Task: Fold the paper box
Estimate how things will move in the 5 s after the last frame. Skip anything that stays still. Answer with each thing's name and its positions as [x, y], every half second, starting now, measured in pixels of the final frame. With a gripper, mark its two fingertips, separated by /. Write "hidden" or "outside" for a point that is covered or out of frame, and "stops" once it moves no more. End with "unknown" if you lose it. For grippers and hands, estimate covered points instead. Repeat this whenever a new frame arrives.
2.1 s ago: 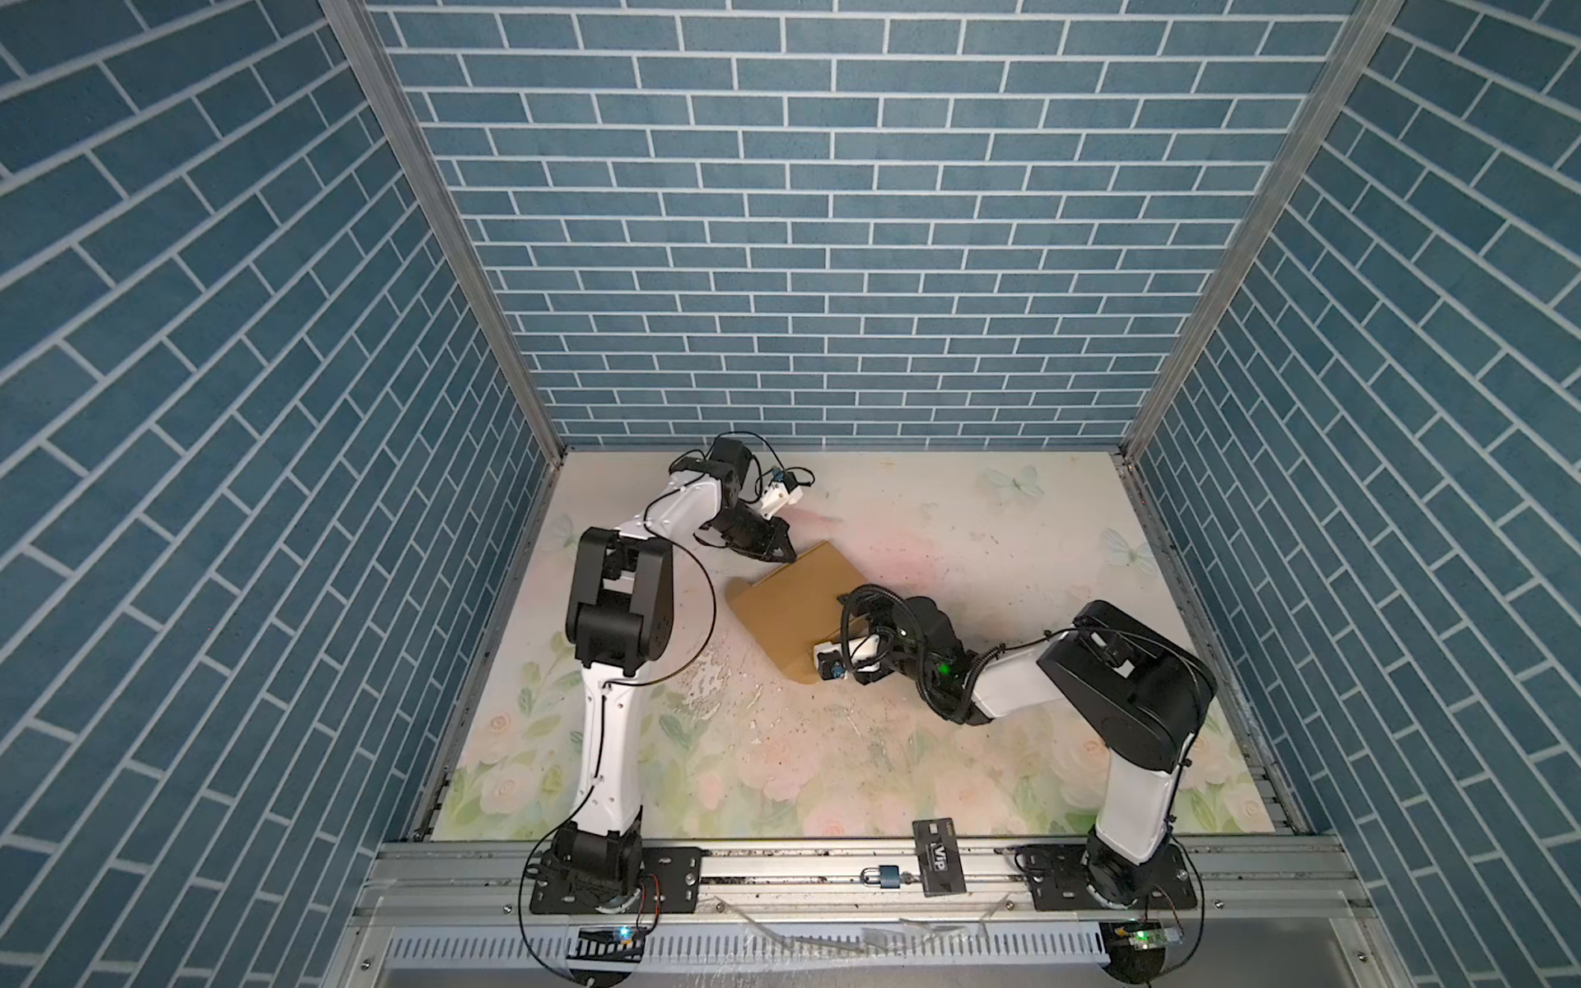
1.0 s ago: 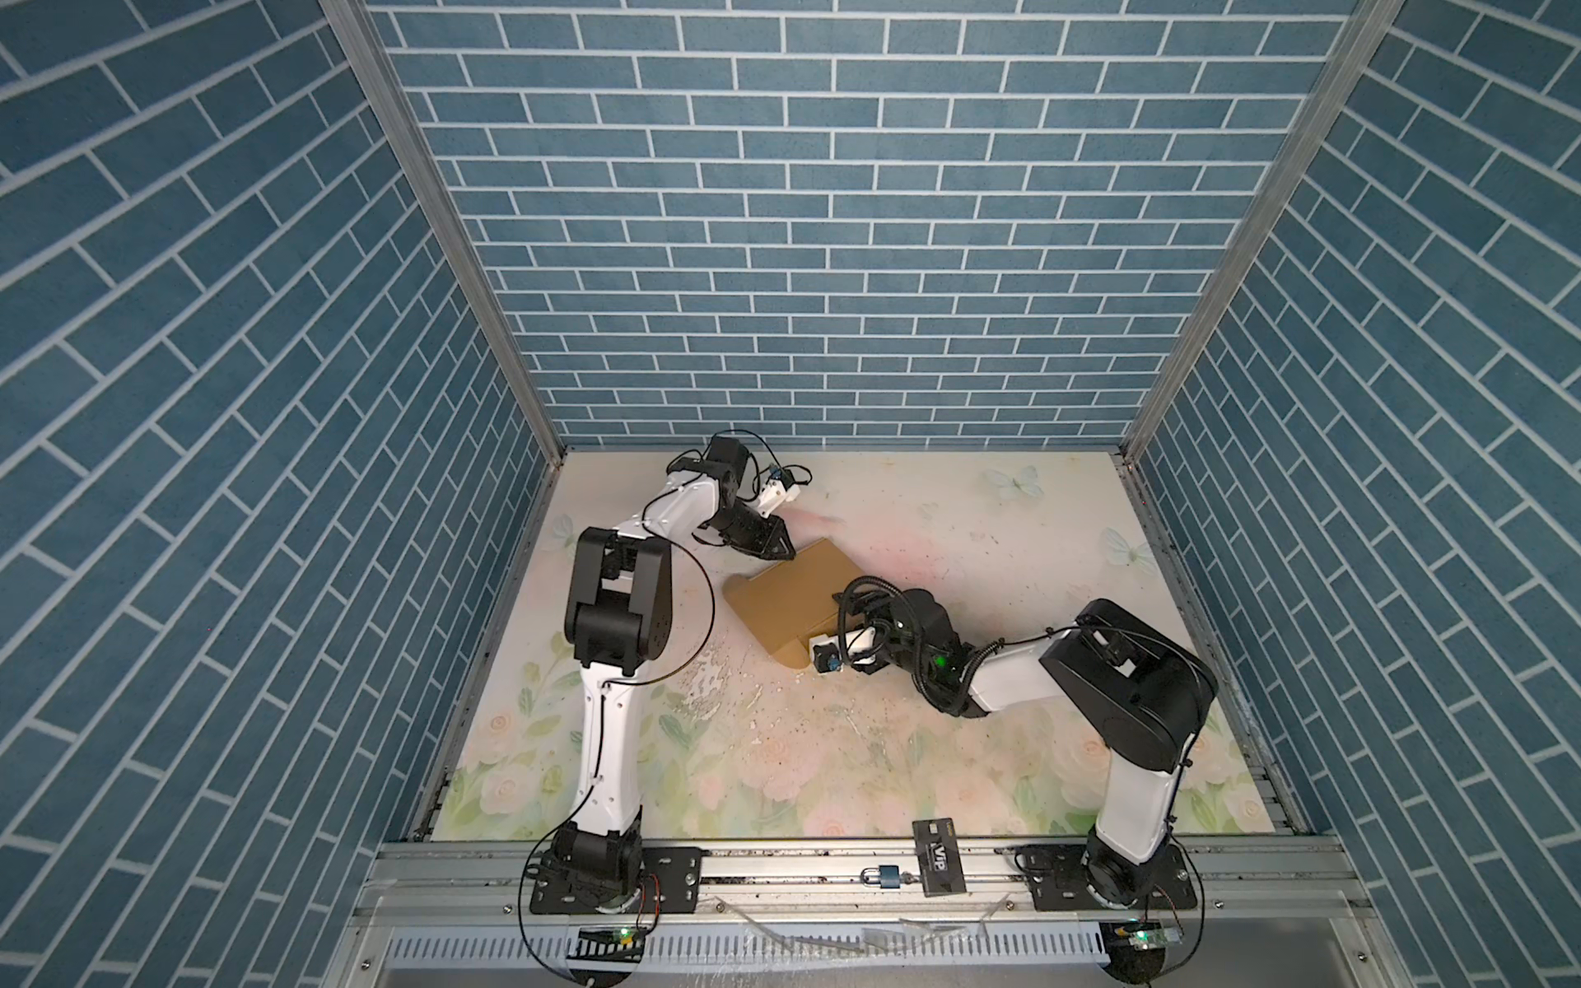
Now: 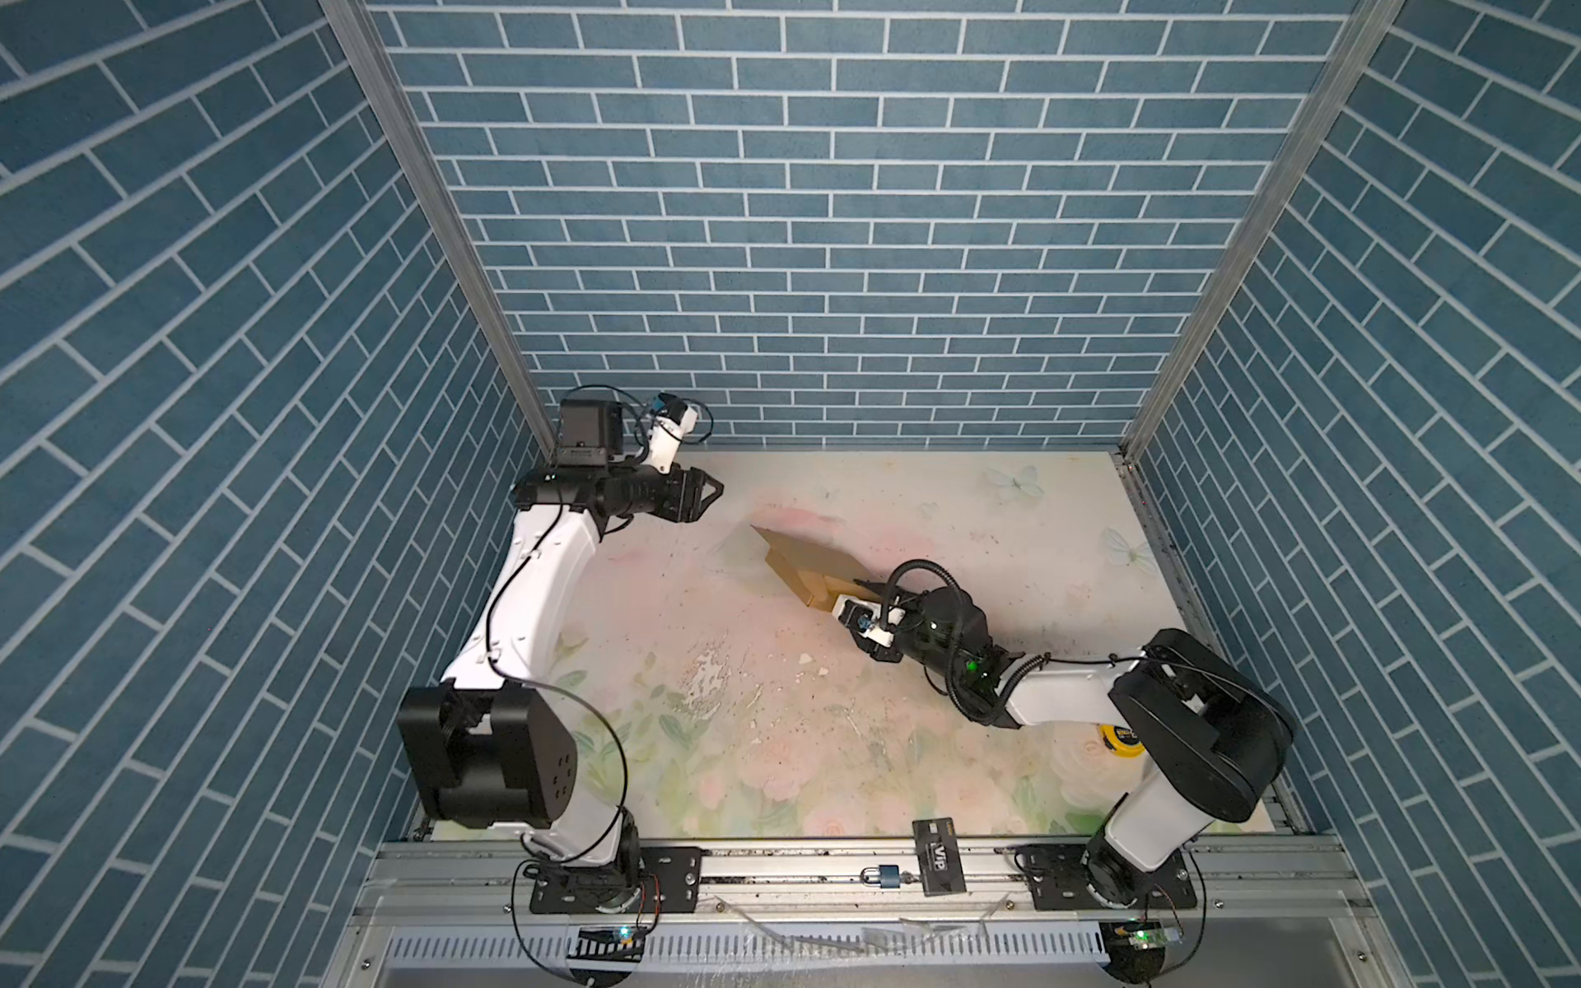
robot's left gripper: [690, 481]/[721, 490] [689, 507]/[719, 516] [689, 526]/[719, 537] [714, 514]/[742, 526] [738, 515]/[765, 532] [736, 521]/[760, 536] [738, 512]/[759, 527] [747, 518]/[761, 528] [752, 523]/[761, 530] stops
robot's right gripper: [844, 612]/[858, 581] [841, 590]/[860, 563] [828, 606]/[843, 582] [832, 616]/[847, 591] [842, 634]/[862, 601] [873, 620]/[893, 589] [902, 598]/[919, 571] [899, 581]/[910, 560] [885, 586]/[893, 566] stops

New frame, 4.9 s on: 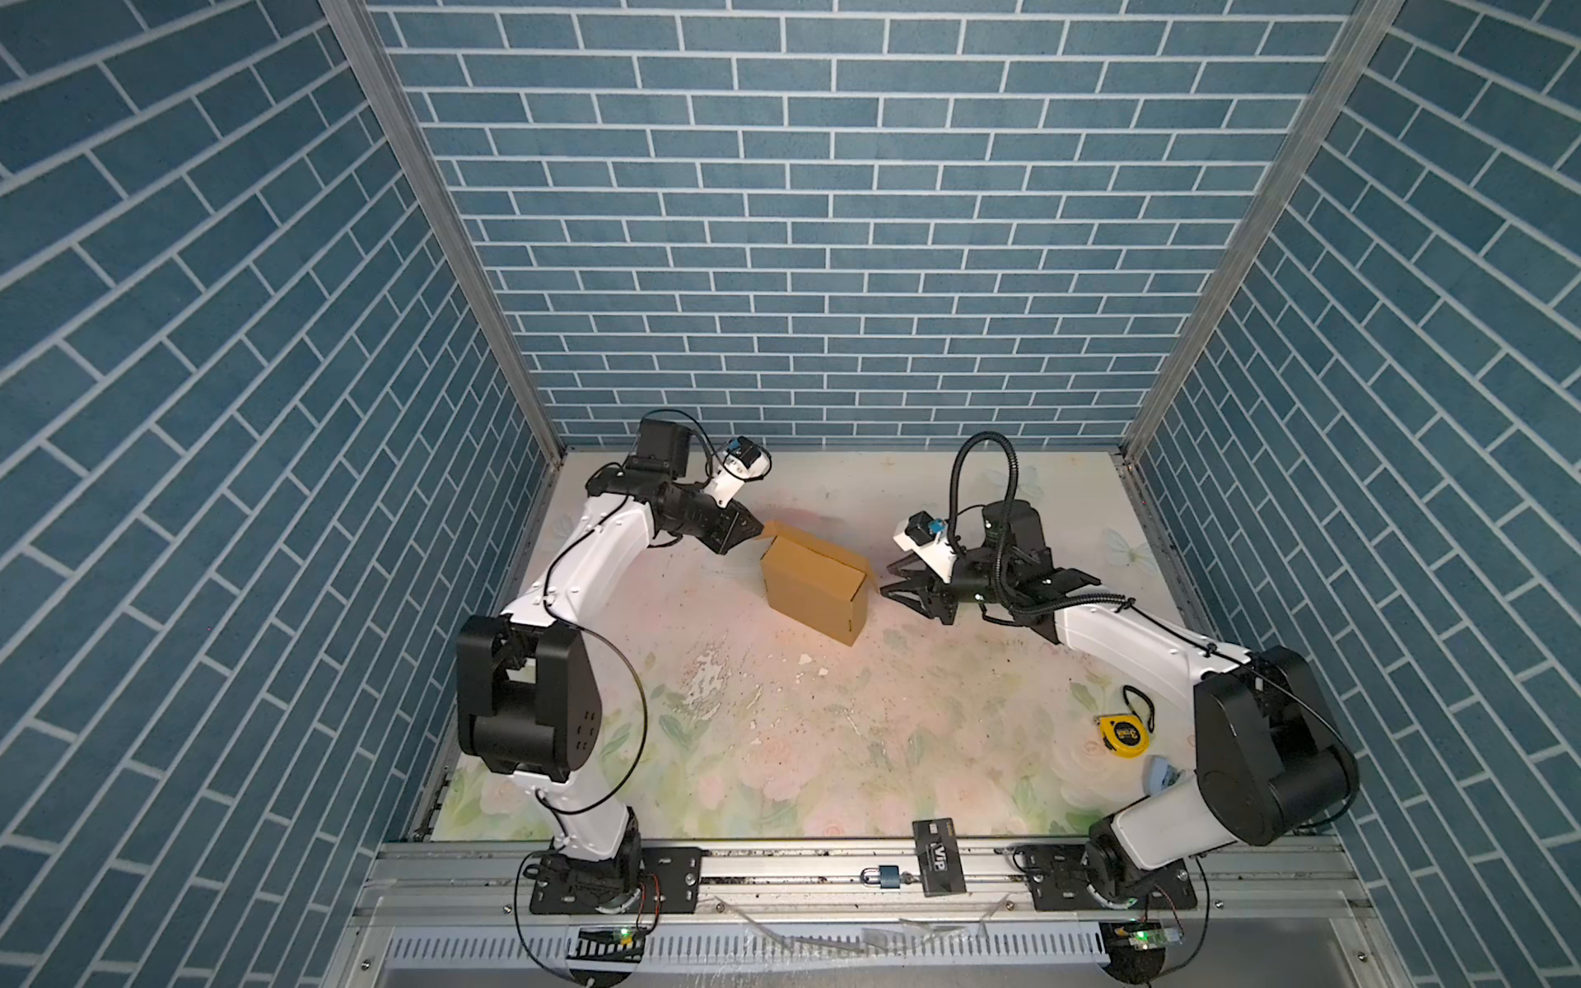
brown cardboard box: [815, 583] [820, 590] [824, 592] [828, 594] [830, 595] [839, 578] [842, 552] [844, 557] [846, 567] stops
robot's left gripper: [756, 526]/[761, 530] [762, 529]/[766, 532] [772, 532]/[774, 534] [774, 533]/[776, 535] [772, 537]/[778, 540] [777, 538]/[778, 539] [780, 539]/[781, 539] stops
robot's right gripper: [881, 591]/[888, 571] [869, 590]/[875, 570] [871, 593]/[879, 569] [902, 599]/[918, 578] [907, 584]/[929, 576] [900, 590]/[919, 584] [904, 563]/[928, 554] [909, 508]/[926, 494] [902, 521]/[913, 511] [904, 533]/[914, 523] [908, 545]/[921, 533]

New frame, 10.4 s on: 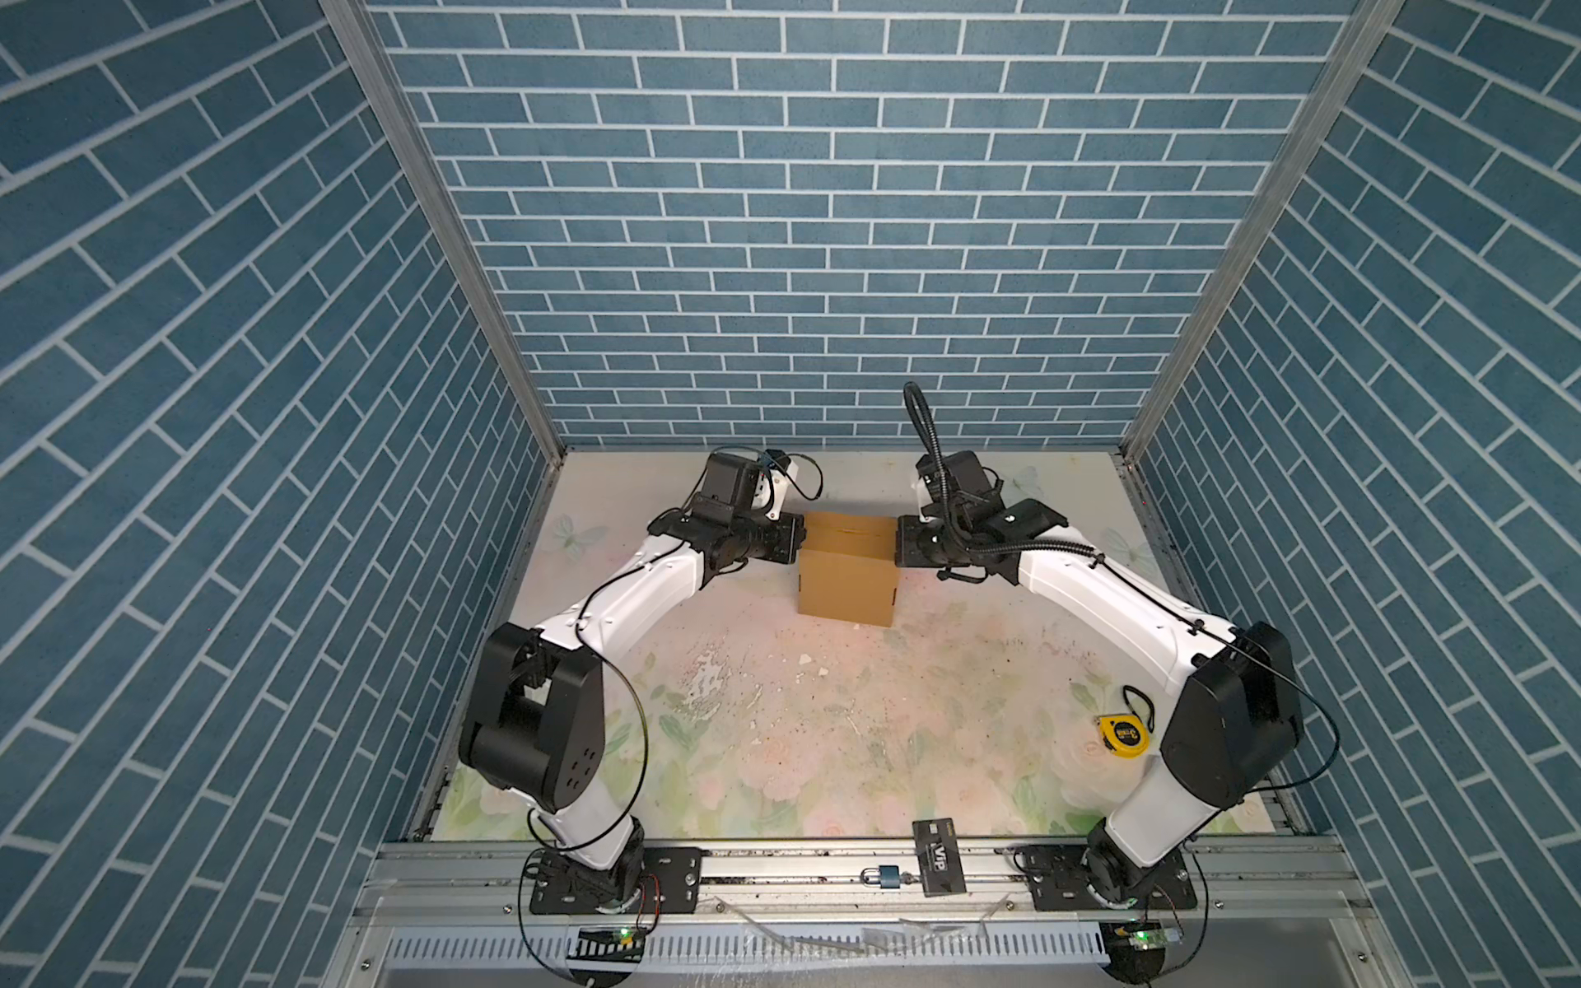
robot's right gripper: [898, 546]/[899, 546] [902, 551]/[903, 551] [904, 553]/[905, 553] [902, 551]/[903, 551] [902, 551]/[903, 551] [900, 551]/[904, 550] [904, 554]/[904, 554] [898, 561]/[909, 560] [907, 523]/[920, 521] [901, 528]/[910, 527] [891, 536]/[901, 532]

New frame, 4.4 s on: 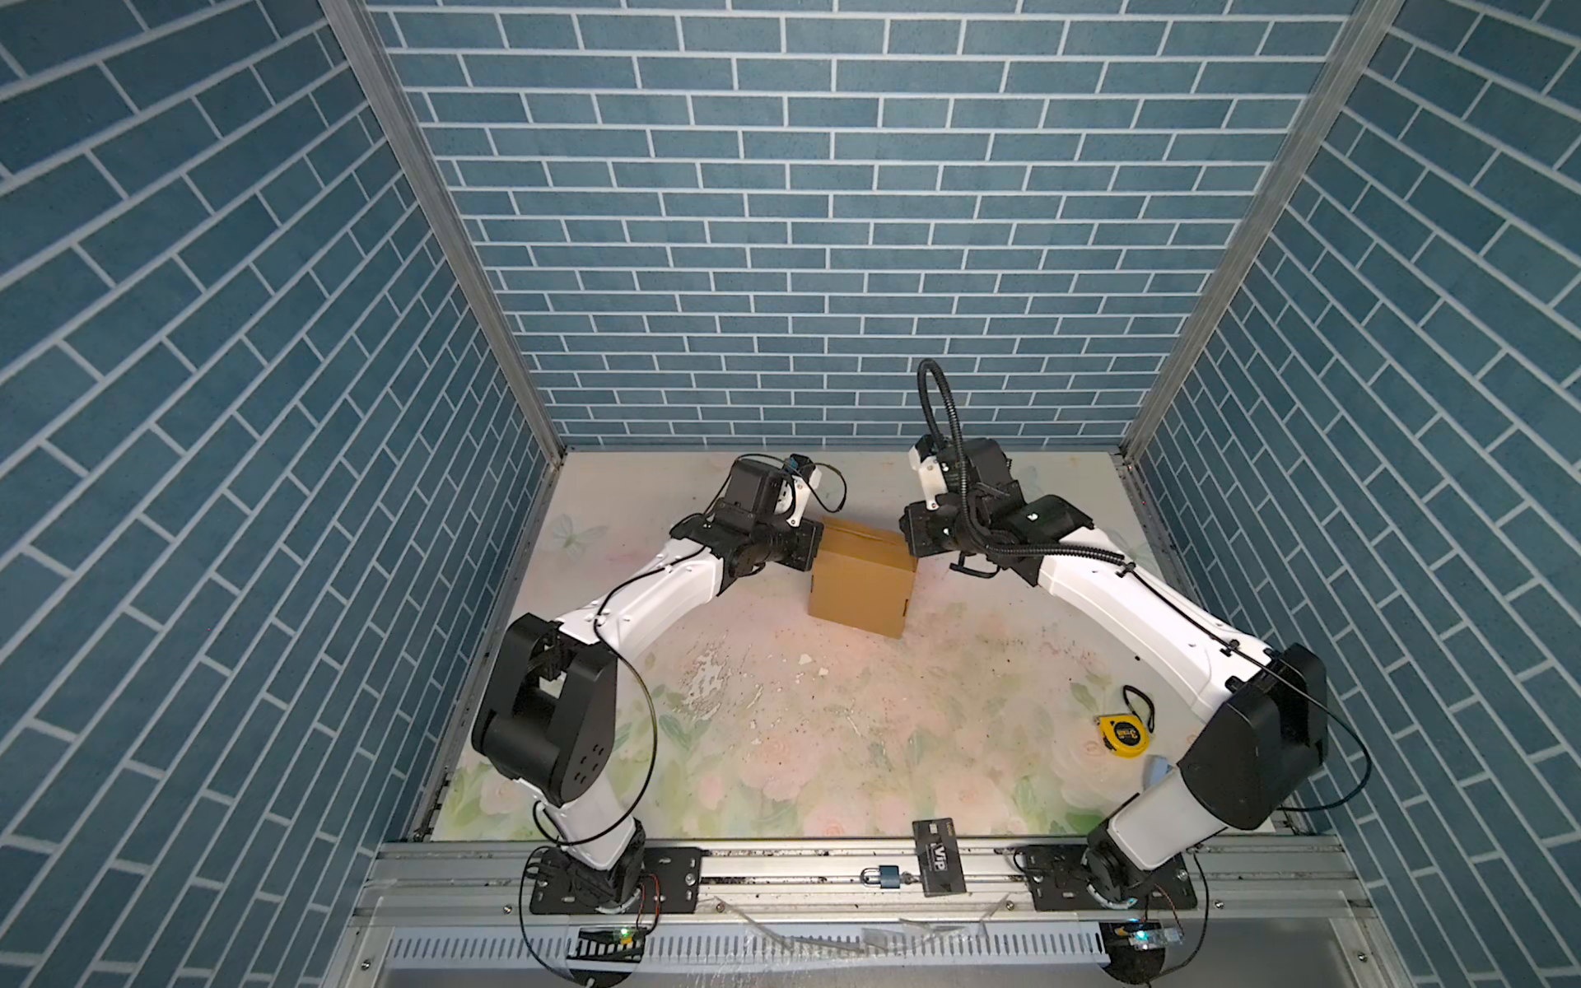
robot's right gripper: [902, 524]/[912, 522] [893, 534]/[902, 531] [889, 542]/[902, 524] [887, 552]/[895, 538] [887, 547]/[889, 543] [883, 548]/[885, 544] [880, 557]/[885, 549] [880, 558]/[885, 549] [879, 558]/[885, 549] [875, 544]/[886, 529] [882, 539]/[888, 534]

